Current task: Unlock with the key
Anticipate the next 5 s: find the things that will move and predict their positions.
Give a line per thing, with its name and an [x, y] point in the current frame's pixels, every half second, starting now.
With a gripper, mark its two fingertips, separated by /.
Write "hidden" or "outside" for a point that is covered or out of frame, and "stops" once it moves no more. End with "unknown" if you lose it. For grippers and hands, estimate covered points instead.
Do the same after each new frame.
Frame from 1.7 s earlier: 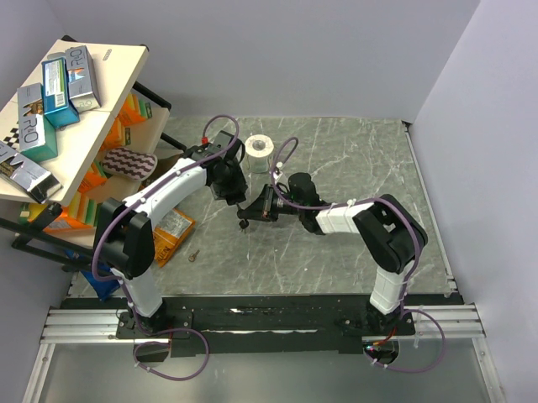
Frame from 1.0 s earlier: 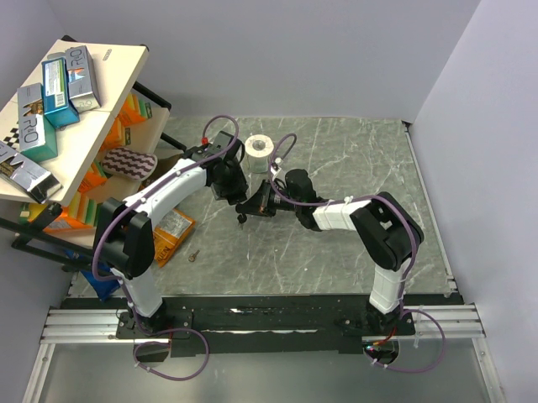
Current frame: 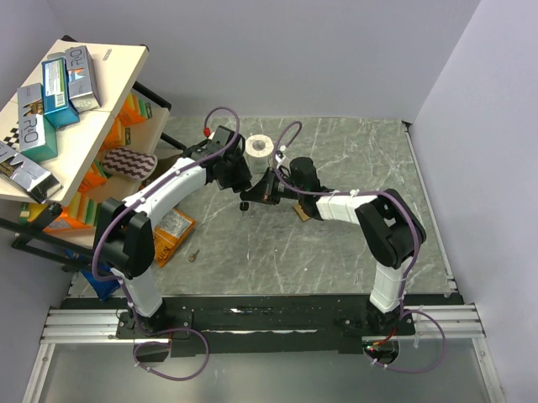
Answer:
black padlock: hidden [241, 160] [242, 157] [243, 154] [244, 151] [246, 150] [248, 148] [254, 139] [256, 138] [255, 143] [256, 147]
bunch of black-headed keys: [244, 205] [245, 192] [246, 191] [246, 191] [246, 187] [252, 184] [254, 181] [255, 174] [258, 175] [257, 179] [258, 182]
robot's left gripper: [236, 186]/[250, 180] [239, 169]/[253, 163] [239, 166]/[254, 161] [240, 164]/[253, 161] [240, 161]/[252, 159] [240, 164]/[250, 162] [241, 164]/[252, 161] [246, 178]/[264, 171] [238, 161]/[253, 149] [252, 155]/[260, 148] [255, 155]/[258, 153]
robot's right gripper: [245, 195]/[245, 195] [246, 181]/[246, 181] [245, 180]/[245, 180] [244, 179]/[244, 179] [247, 174]/[247, 174] [249, 173]/[249, 173] [251, 170]/[251, 170] [255, 159]/[255, 159] [257, 163]/[257, 163] [255, 169]/[255, 169] [256, 171]/[256, 171]

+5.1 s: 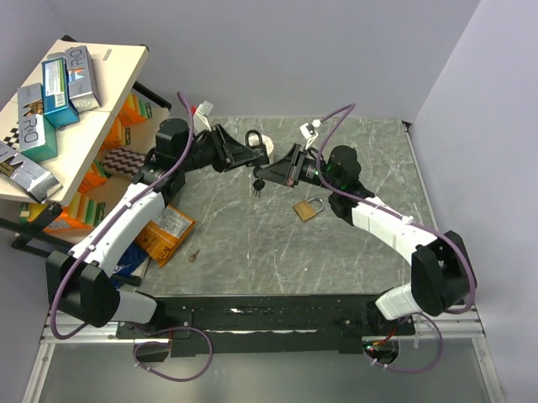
black padlock: [256, 148] [251, 159] [248, 165] [246, 165] hidden hidden [243, 170] [245, 162] [249, 161] [252, 175] [256, 189]
bunch of black-headed keys: [258, 182] [255, 190] [253, 195] [252, 196] [248, 198] [244, 199] [241, 200] [243, 196] [245, 197] [245, 206] [245, 217]
robot's left gripper: [255, 157]/[258, 155] [247, 172]/[251, 168] [242, 174]/[247, 170] [241, 173]/[246, 169] [241, 174]/[245, 170] [240, 173]/[244, 169] [238, 176]/[243, 172] [243, 170]/[247, 167] [244, 163]/[247, 160] [243, 174]/[247, 172] [249, 193]/[251, 193]
robot's right gripper: [257, 172]/[257, 172] [255, 174]/[266, 171] [239, 191]/[254, 188] [239, 192]/[254, 190] [239, 190]/[247, 189] [235, 193]/[245, 191] [236, 194]/[244, 193] [241, 189]/[246, 189] [243, 182]/[247, 182] [272, 174]/[283, 170] [263, 170]/[273, 165]

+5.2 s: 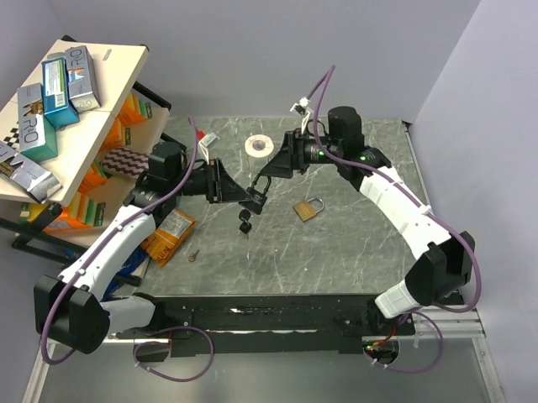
black padlock: [257, 195] [257, 197] [258, 195] [258, 185] [253, 183] [254, 175] [256, 169] [256, 169] [257, 173] [260, 181] [265, 180]
bunch of black-headed keys: [245, 222] [248, 226] [252, 225] [249, 212] [249, 210] [258, 207] [262, 203] [260, 203] [261, 206] [265, 211] [271, 209]
robot's left gripper: [249, 196]/[251, 196] [249, 197]/[251, 196] [251, 196]/[254, 196] [255, 189]/[260, 190] [247, 190]/[252, 190] [247, 178]/[251, 177] [252, 174]/[254, 173] [248, 173]/[250, 171] [235, 165]/[250, 159] [240, 161]/[256, 154] [252, 167]/[256, 166]
robot's right gripper: [260, 172]/[269, 167] [258, 176]/[262, 174] [260, 174]/[260, 174] [264, 168]/[264, 168] [258, 162]/[271, 168] [265, 171]/[275, 177] [255, 170]/[258, 173] [253, 173]/[254, 174] [256, 180]/[259, 181] [260, 186]/[263, 186] [266, 182]/[268, 183]

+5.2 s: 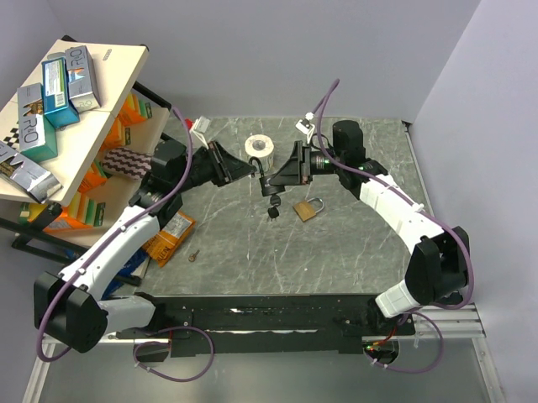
black padlock: [268, 178] [275, 176] [278, 188] [270, 207] [255, 210] [256, 204] stops
bunch of black-headed keys: [274, 207] [280, 205] [283, 215] [275, 231] [257, 234] [256, 229] stops
robot's left gripper: [253, 168]/[255, 167] [252, 171]/[257, 170] [235, 171]/[251, 166] [218, 175]/[236, 169] [209, 179]/[228, 173] [200, 171]/[219, 163] [188, 175]/[212, 167] [185, 214]/[212, 211] [194, 238]/[222, 234] [185, 261]/[211, 256] [200, 260]/[216, 256]
robot's right gripper: [269, 181]/[271, 182] [274, 179]/[275, 180] [284, 188]/[287, 189] [267, 215]/[271, 217] [253, 206]/[257, 209] [257, 203]/[261, 206] [263, 193]/[279, 198] [280, 175]/[299, 178] [289, 186]/[307, 188] [295, 190]/[311, 191] [305, 196]/[320, 197]

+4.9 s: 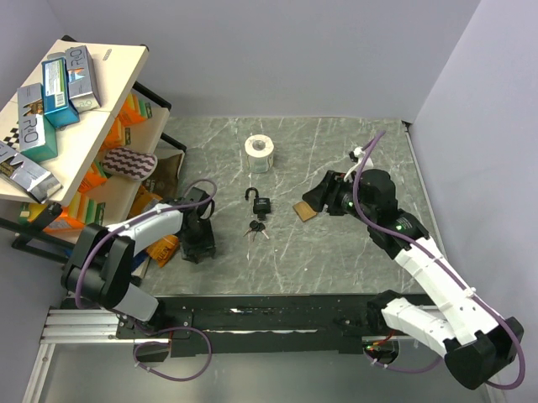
small metal key: hidden hidden [195, 254] [196, 256] hidden hidden [222, 204] hidden hidden hidden hidden
robot's left gripper: [196, 261]/[212, 257] [202, 252]/[226, 245] [188, 253]/[206, 245] [194, 252]/[197, 251] [200, 244]/[200, 244] [214, 213]/[214, 213] [226, 202]/[226, 202] [229, 199]/[229, 199] stops
robot's right gripper: [304, 195]/[320, 197] [306, 198]/[322, 200] [301, 198]/[317, 199] [299, 196]/[315, 197] [297, 197]/[313, 197] [263, 210]/[278, 205] [235, 214]/[250, 206] [224, 219]/[234, 212] [230, 213]/[241, 205] [230, 213]/[236, 208] [231, 210]/[231, 210]

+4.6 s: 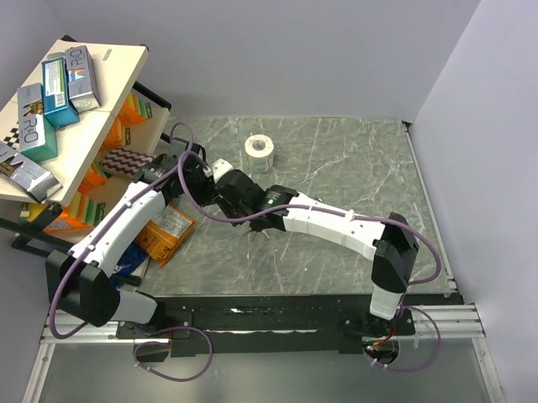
small metal key: hidden hidden hidden [240, 195] [239, 196] [240, 203] [247, 225] hidden hidden hidden hidden
robot's left gripper: [228, 199]/[228, 199] [227, 197]/[227, 197] [212, 202]/[232, 184] [234, 183]/[244, 173] [242, 181]/[247, 176] [246, 185]/[250, 179] [243, 186]/[249, 180] [213, 198]/[232, 184] [201, 208]/[222, 193] [189, 212]/[212, 198] [186, 213]/[210, 201]
robot's right gripper: [230, 213]/[236, 208] [231, 210]/[231, 210] [247, 213]/[247, 213] [245, 203]/[245, 203] [240, 203]/[240, 203] [241, 200]/[241, 200] [246, 197]/[246, 197] [251, 237]/[260, 231] [239, 239]/[254, 231] [237, 241]/[252, 238] [239, 232]/[251, 231]

